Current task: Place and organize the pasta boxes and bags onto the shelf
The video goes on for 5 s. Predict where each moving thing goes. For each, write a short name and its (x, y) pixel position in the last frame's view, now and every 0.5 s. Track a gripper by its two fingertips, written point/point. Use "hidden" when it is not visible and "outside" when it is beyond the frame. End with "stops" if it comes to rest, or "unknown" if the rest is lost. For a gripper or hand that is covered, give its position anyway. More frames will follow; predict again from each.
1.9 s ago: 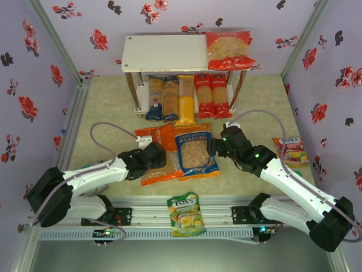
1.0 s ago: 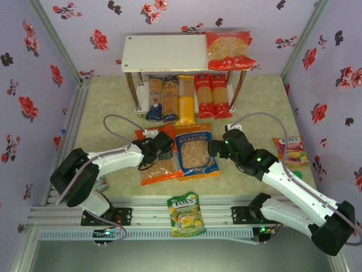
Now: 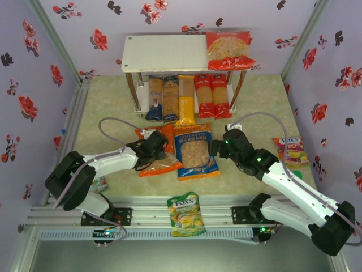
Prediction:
orange pasta bag: (158, 151) (150, 157) (142, 150) (138, 112) (140, 69) (141, 49) (141, 44) (143, 44) (146, 45) (147, 49) (147, 50)
robot's left gripper: (157, 151)/(157, 151) (151, 156)/(151, 156) (141, 152)/(142, 152) (132, 108)/(133, 108) (134, 60)/(135, 61) (135, 42)/(136, 43) (135, 37)/(136, 37) (140, 38)/(141, 38) (136, 37)/(150, 39) (134, 44)/(155, 46) (134, 45)/(156, 47)
robot's right gripper: (213, 143)/(233, 143) (213, 142)/(233, 142) (212, 141)/(232, 141) (210, 139)/(230, 139) (207, 138)/(227, 137) (205, 138)/(225, 138) (201, 140)/(221, 139) stops

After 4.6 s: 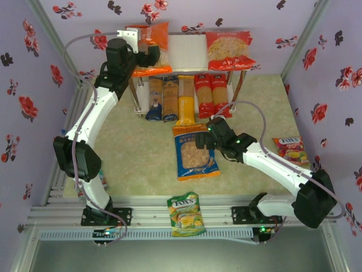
robot's left gripper: (134, 45)/(155, 46) (134, 45)/(156, 47) (128, 44)/(150, 46) (91, 65)/(116, 67) (135, 148)/(154, 149) (138, 151)/(157, 150) (136, 149)/(155, 147) stops
robot's right gripper: (200, 139)/(220, 138) (202, 138)/(222, 137) (203, 138)/(223, 137) (203, 141)/(223, 140) (195, 158)/(215, 155) (189, 157)/(209, 153) (189, 156)/(208, 154) (187, 154)/(207, 152) (186, 155)/(205, 152) (188, 156)/(202, 154) (189, 156)/(199, 154)

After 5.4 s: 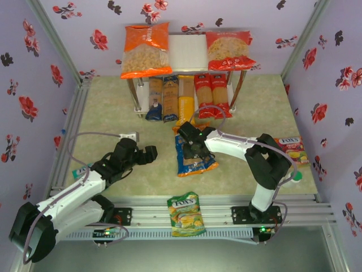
blue orecchiette pasta bag: (195, 150) (195, 151) (197, 152) (198, 147) (198, 136) (195, 110) (186, 70) (188, 40) (196, 38) (192, 40) (191, 43)
robot's right gripper: (189, 156)/(199, 154) (190, 155)/(198, 154) (197, 154)/(198, 154) (200, 151)/(201, 151) (199, 140)/(200, 140) (199, 114)/(200, 114) (189, 73)/(190, 73) (186, 42)/(187, 42) (195, 39)/(196, 38) (192, 40)/(193, 40) (191, 42)/(192, 42)

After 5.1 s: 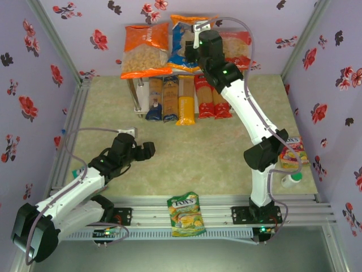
robot's right gripper: (190, 42)/(193, 42) (182, 40)/(200, 38) (199, 34)/(201, 34) (204, 47)/(206, 47) (202, 49)/(210, 49) (207, 35)/(210, 35) (197, 13)/(197, 13) (193, 33)/(193, 33) (187, 35)/(199, 34) (185, 24)/(200, 24) (244, 40)/(267, 41)

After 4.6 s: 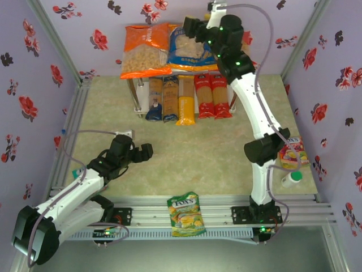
robot's left gripper: (131, 150)/(149, 147) (127, 148)/(146, 145) (116, 143)/(137, 140) (99, 135)/(121, 131) (88, 136)/(108, 130) (98, 134)/(118, 131) (102, 130)/(122, 130) stops
robot's right gripper: (188, 17)/(205, 16) (253, 63)/(277, 66) (249, 139)/(271, 144) (241, 139)/(263, 145) (242, 139)/(263, 145) (243, 136)/(263, 143) (248, 133)/(268, 141) (255, 129)/(274, 137) (250, 121)/(269, 127) stops

